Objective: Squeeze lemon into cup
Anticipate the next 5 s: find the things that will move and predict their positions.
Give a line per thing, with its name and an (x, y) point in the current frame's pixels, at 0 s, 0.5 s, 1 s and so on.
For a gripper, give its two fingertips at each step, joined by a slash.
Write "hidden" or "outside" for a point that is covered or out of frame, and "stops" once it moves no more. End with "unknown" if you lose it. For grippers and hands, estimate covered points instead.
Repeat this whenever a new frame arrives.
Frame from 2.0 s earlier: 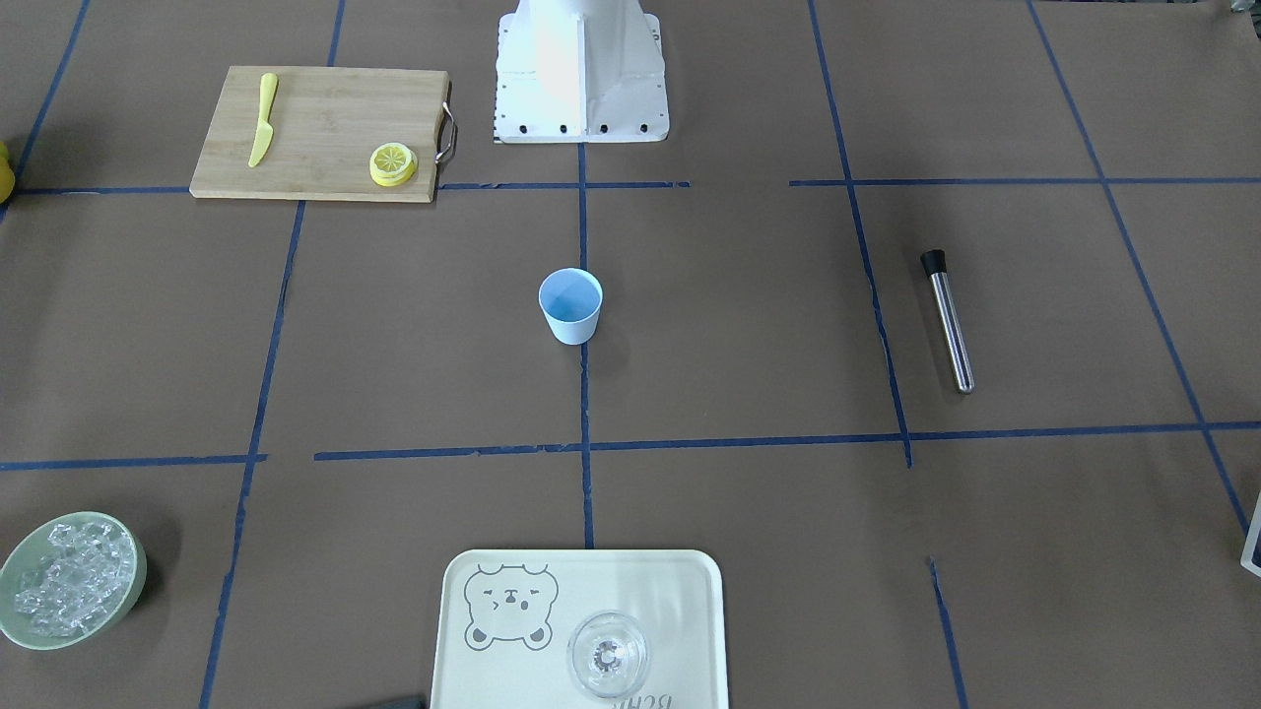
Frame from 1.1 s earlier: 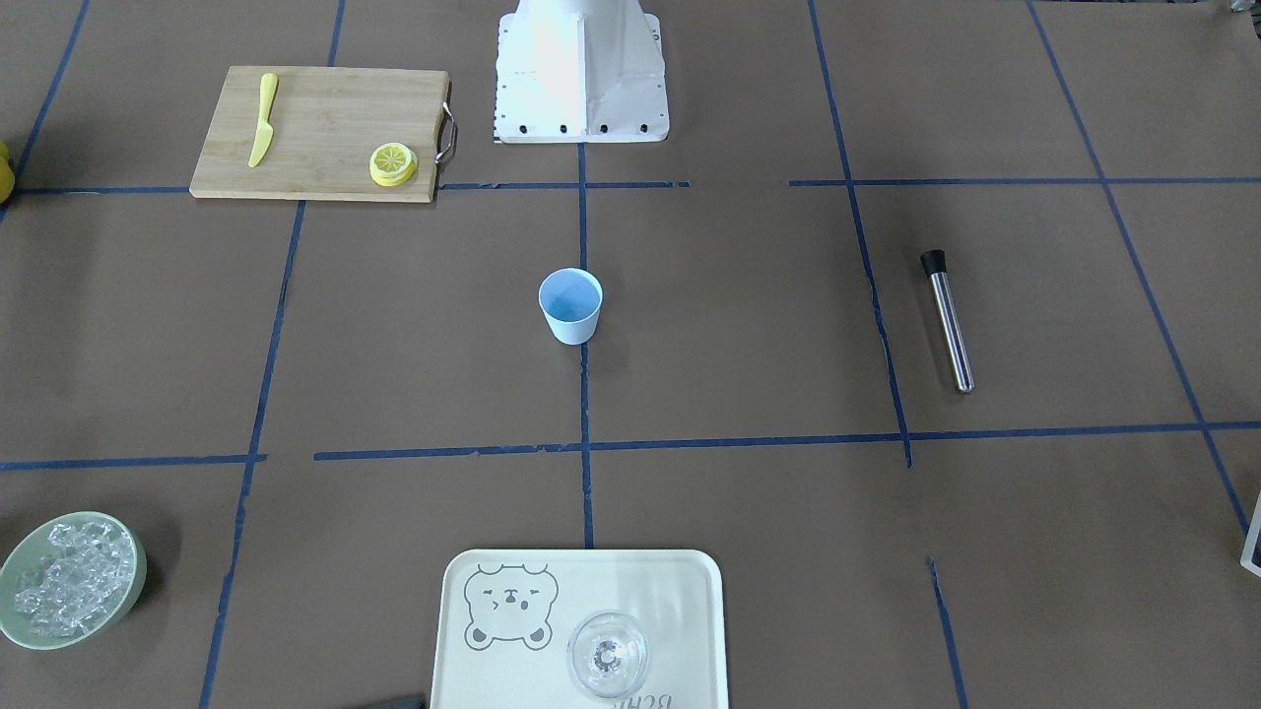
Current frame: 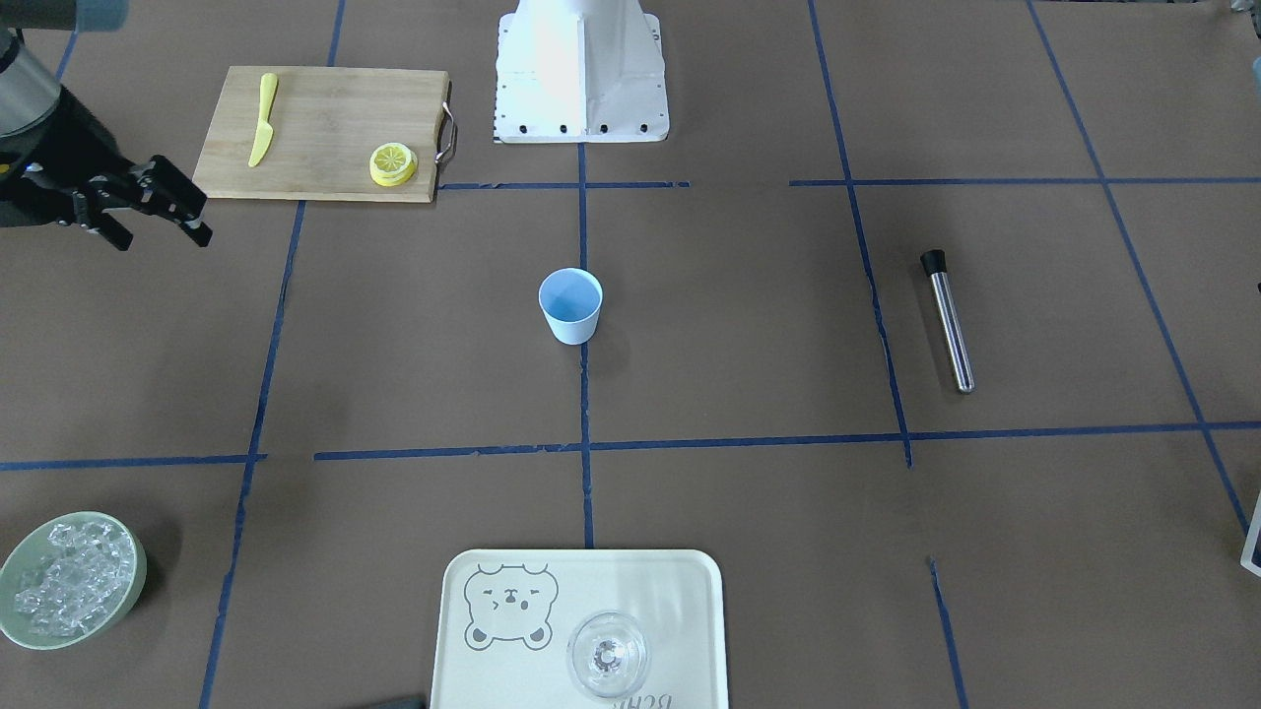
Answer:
robot's left gripper: outside outside/(1199, 310) outside/(1190, 313) stops
robot's right gripper: (207, 243)/(133, 246) (352, 185)/(285, 184) (408, 163)/(347, 161) (414, 165)/(354, 162) (416, 163)/(357, 160) (417, 161)/(360, 159) (409, 164)/(373, 162) (409, 160)/(374, 159) (404, 153)/(381, 153) (404, 146)/(378, 146) (394, 148)/(369, 147)

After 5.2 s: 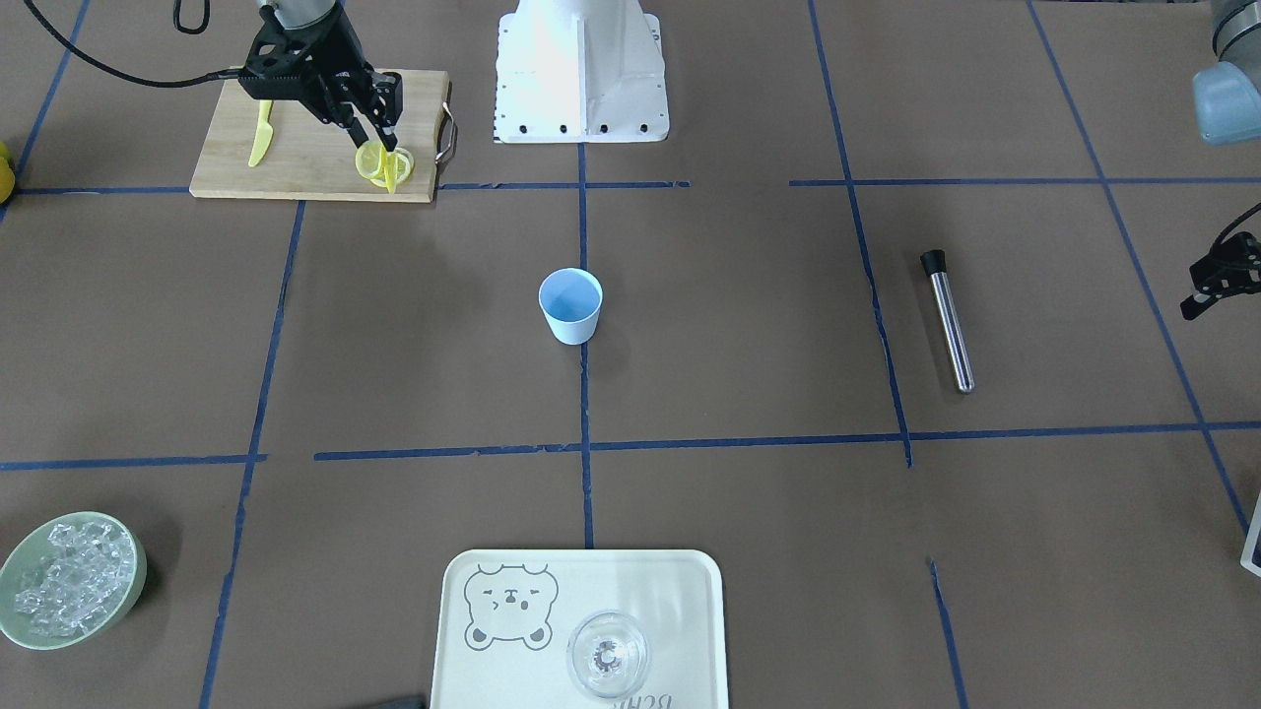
yellow lemon slice: (370, 160) (427, 190) (483, 220) (523, 255) (548, 280) (553, 281) (559, 283) (564, 285) (567, 294) (570, 302) (571, 307)
yellow lemon slice: (390, 171) (448, 202) (505, 232) (544, 268) (566, 294) (568, 297) (570, 299) (571, 302) stops
robot's left gripper: outside/(1188, 314) outside/(1188, 314) outside/(1189, 315) outside/(1189, 315) outside/(1188, 315) outside/(1188, 315) outside/(1188, 315) outside/(1189, 316) outside/(1188, 320) (1195, 342)/(1119, 330) (1123, 319)/(1049, 311)
robot's right gripper: (392, 151)/(367, 150) (425, 165)/(399, 165) (505, 202)/(476, 201) (557, 256)/(527, 254) (568, 274)/(538, 271) (573, 271)/(541, 268) (582, 270)/(544, 266) (590, 270)/(542, 266) (596, 268)/(535, 263) (539, 276)/(462, 272) (351, 294)/(265, 298)

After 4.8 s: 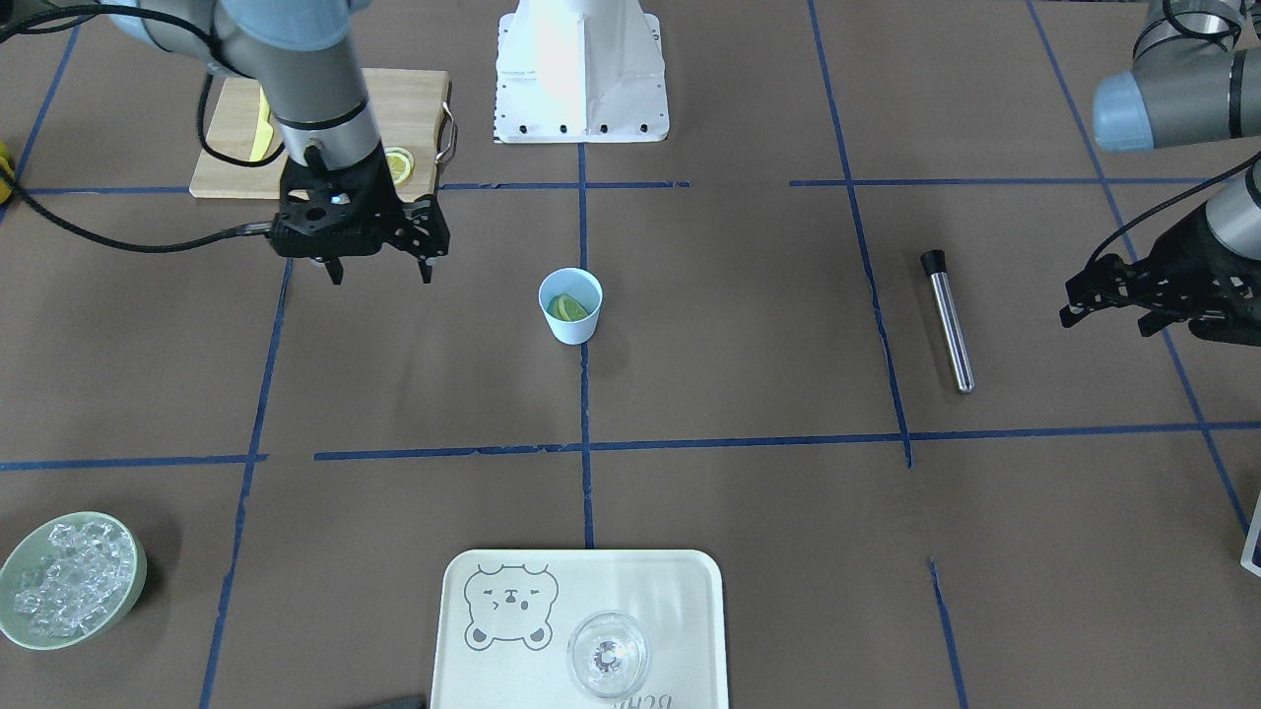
robot's left gripper: (1140, 330)/(1067, 320) (1083, 315)/(1008, 307) (1039, 319)/(967, 312) (1027, 321)/(958, 315) (1007, 322)/(940, 315) (1004, 339)/(939, 332) (986, 342)/(922, 339) (988, 341)/(924, 339) (987, 344)/(929, 342) (966, 345)/(940, 344) (967, 343)/(946, 342)
robot's right gripper: (426, 282)/(344, 284) (212, 316)/(116, 326) (9, 329)/outside outside stops

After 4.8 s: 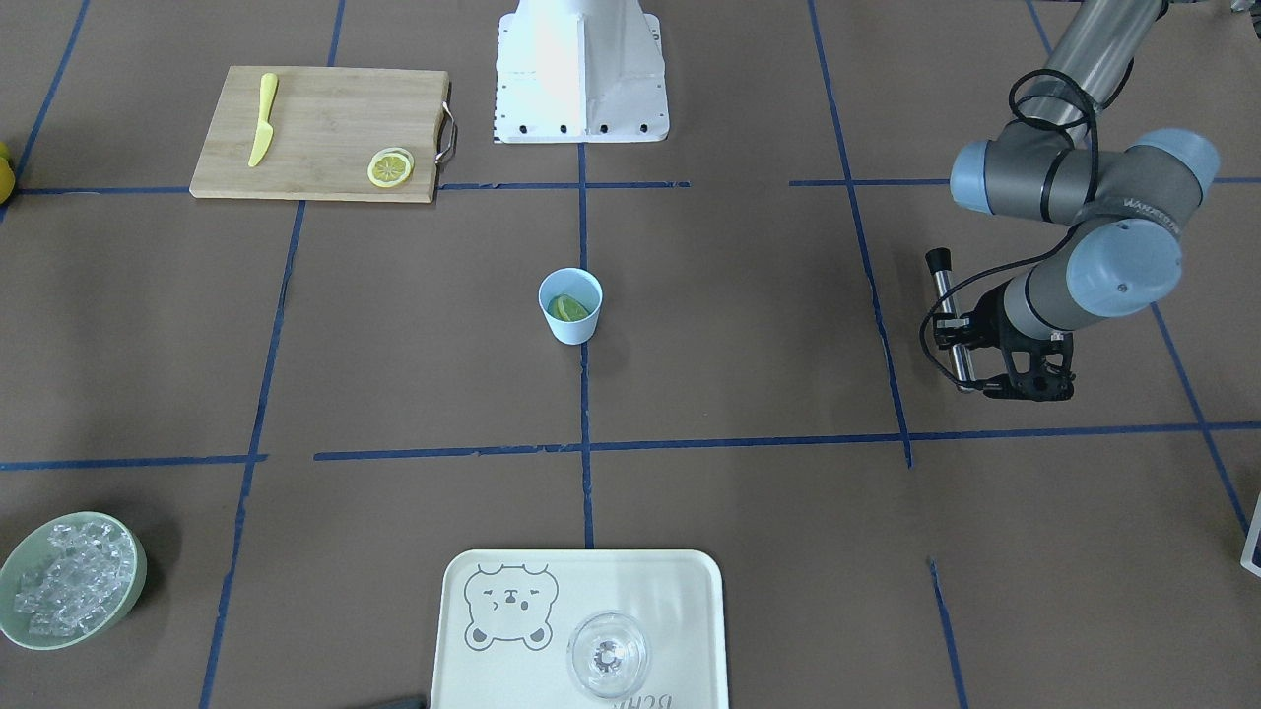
steel muddler with black tip: (952, 319) (957, 341) (917, 351) (775, 324) (674, 259) (639, 244) (626, 246) (614, 248) (601, 251) (589, 255) (577, 258)
robot's left gripper: (962, 344)/(942, 343) (979, 354)/(956, 351) (936, 374)/(908, 370) (781, 338)/(752, 331) (678, 268)/(649, 258) (638, 241)/(610, 230) (626, 234)/(600, 224) (624, 245)/(600, 235) (615, 250)/(591, 241) (595, 259)/(571, 250) (586, 256)/(563, 247)

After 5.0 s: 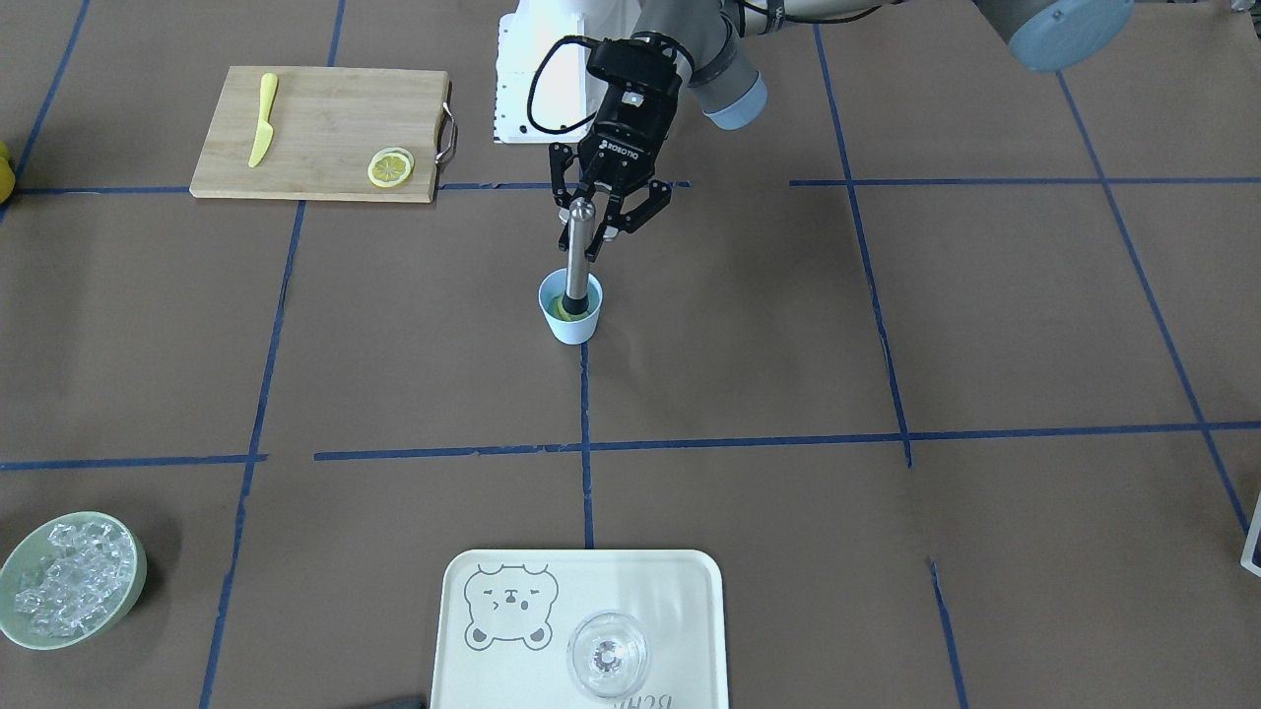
steel muddler with black tip: (577, 258) (576, 261) (576, 266) (577, 272) (574, 266) (569, 249) (566, 208) (605, 216) (679, 224) (798, 205) (914, 191)
robot's left gripper: (587, 257)/(564, 248) (583, 258)/(560, 249) (585, 268)/(563, 259) (585, 271)/(563, 263) (583, 269)/(561, 261) (576, 251)/(553, 241) (573, 206)/(549, 195) (594, 192)/(567, 179) (686, 235)/(660, 218) (794, 220)/(772, 202) (919, 208)/(897, 187)

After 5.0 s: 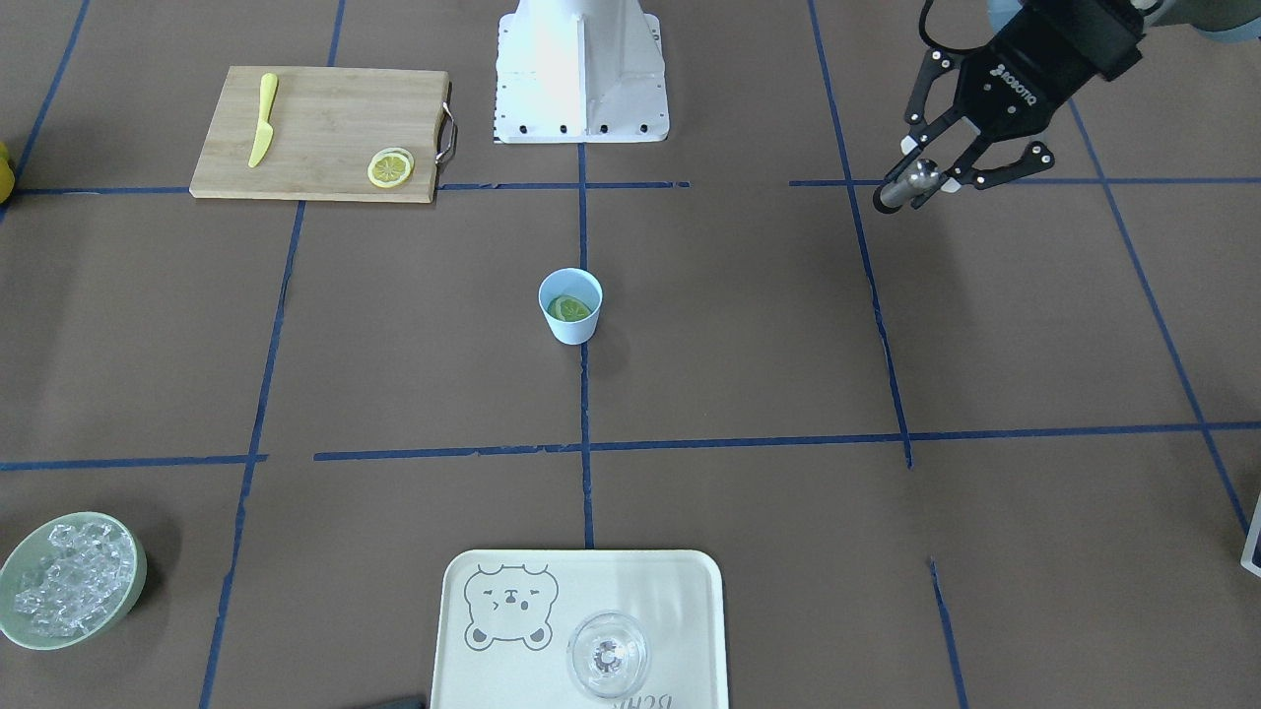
steel muddler with black tip: (906, 187) (998, 239) (1051, 255) (1043, 261) (1015, 264) (986, 268) (963, 278) (940, 289) (931, 297) stops
robot's left gripper: (911, 205)/(890, 184) (1012, 263)/(989, 246) (1074, 282)/(1050, 272) (1079, 277)/(1055, 272) (1033, 281)/(1010, 280) (1001, 291)/(979, 292) (973, 293)/(952, 296) (953, 310)/(932, 312) (944, 321)/(924, 323) (966, 321)/(911, 326) (984, 323)/(915, 327)

